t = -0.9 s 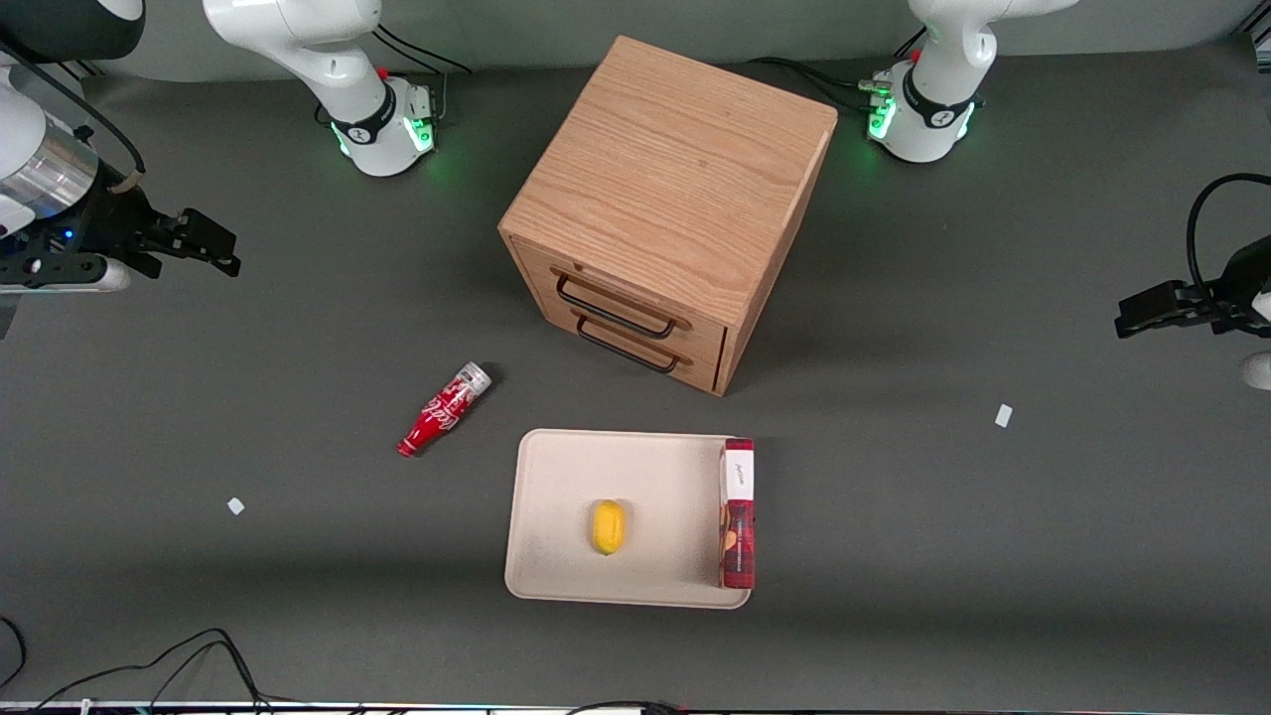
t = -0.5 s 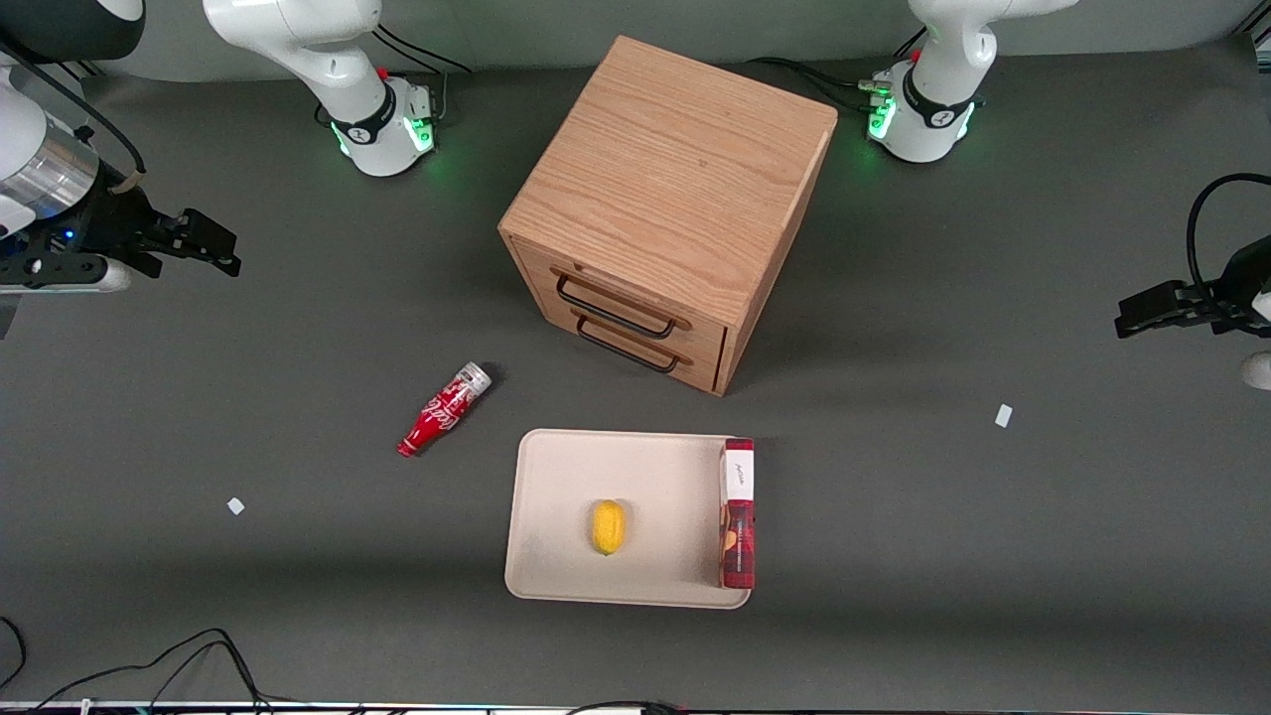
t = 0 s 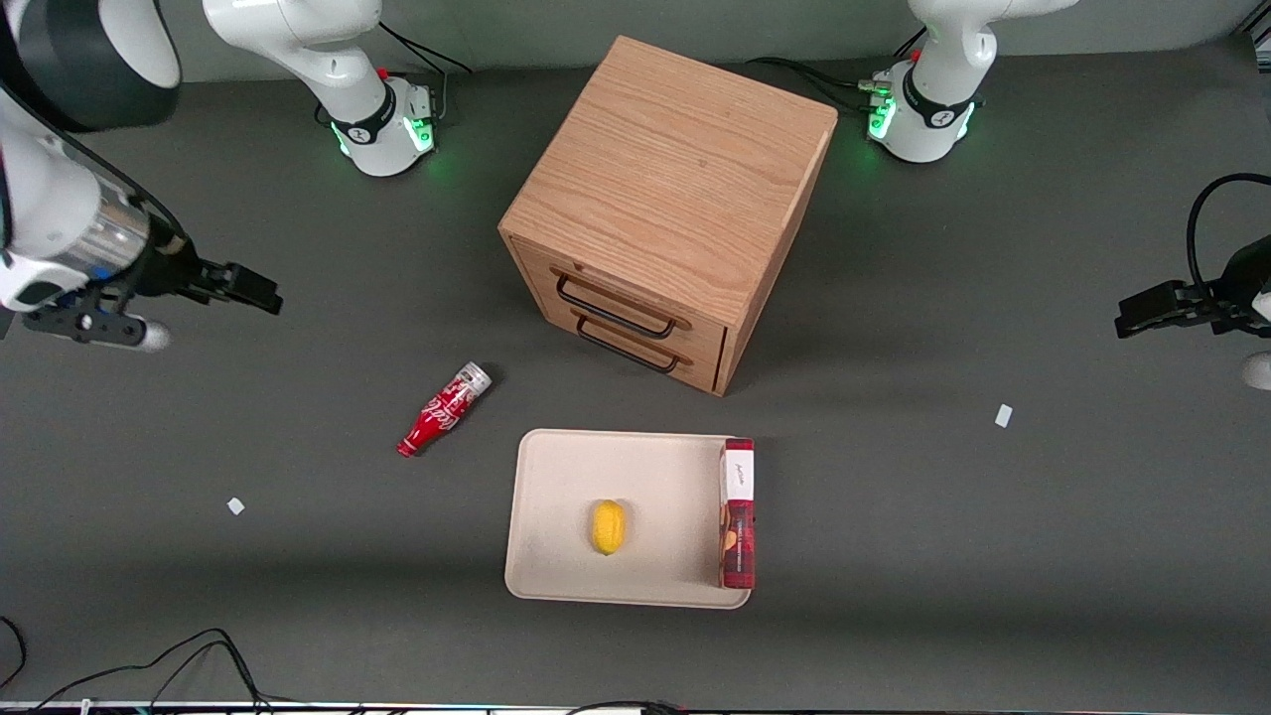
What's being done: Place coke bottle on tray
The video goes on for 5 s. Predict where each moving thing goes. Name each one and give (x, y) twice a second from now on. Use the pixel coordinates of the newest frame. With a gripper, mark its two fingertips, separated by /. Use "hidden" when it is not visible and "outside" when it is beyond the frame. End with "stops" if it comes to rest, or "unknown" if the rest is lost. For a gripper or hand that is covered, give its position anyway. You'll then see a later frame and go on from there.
red coke bottle: (445, 409) (445, 409) (445, 409) (445, 409) (445, 409) (445, 409) (443, 411) (420, 420) (367, 430) (412, 473) (493, 506)
gripper: (213, 298)/(277, 308) (323, 376)/(374, 402) (397, 408)/(437, 442) (423, 406)/(459, 440) (426, 397)/(461, 430) (432, 396)/(464, 425) (438, 403)/(459, 421) (416, 413)/(440, 430) (354, 425)/(388, 437) (374, 466)/(414, 467) (497, 507)/(533, 503)

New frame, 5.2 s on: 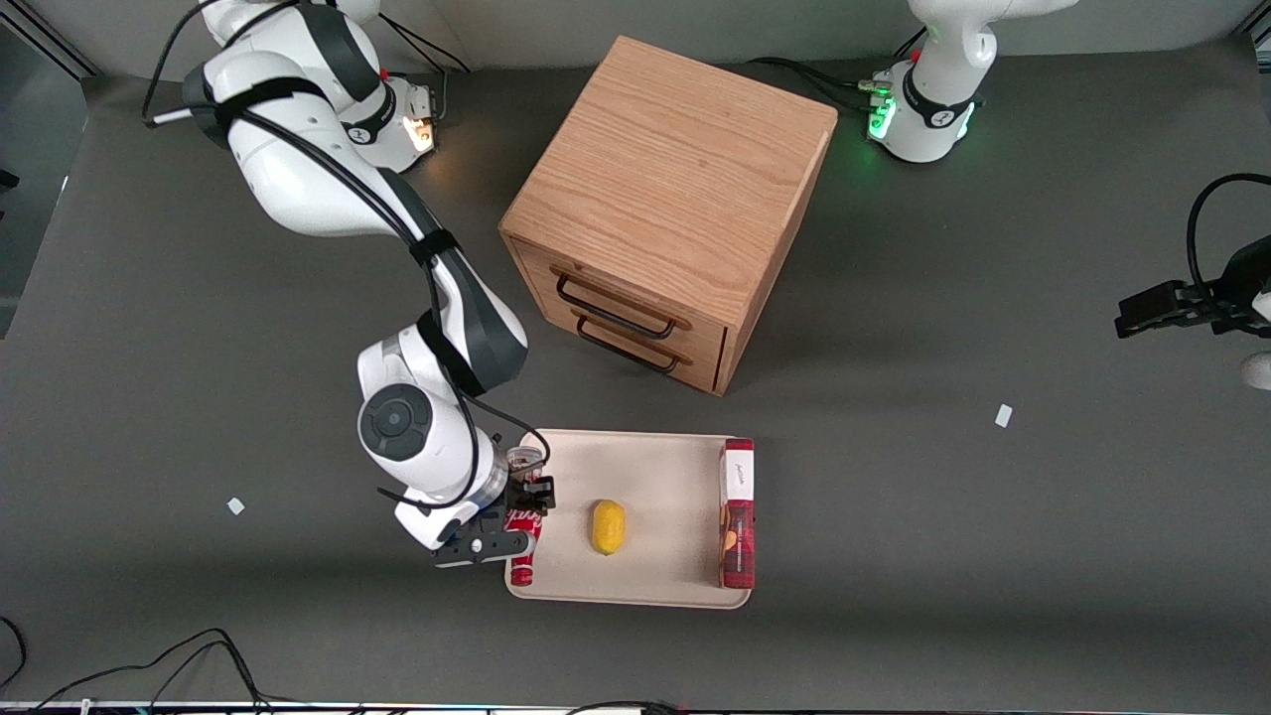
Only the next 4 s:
gripper: (509, 515)/(543, 510) (527, 522)/(559, 518) (532, 527)/(564, 522) (526, 529)/(570, 523) (519, 534)/(572, 527) (444, 540)/(502, 535) (332, 476)/(393, 473) (232, 353)/(297, 354) (160, 269)/(226, 272)

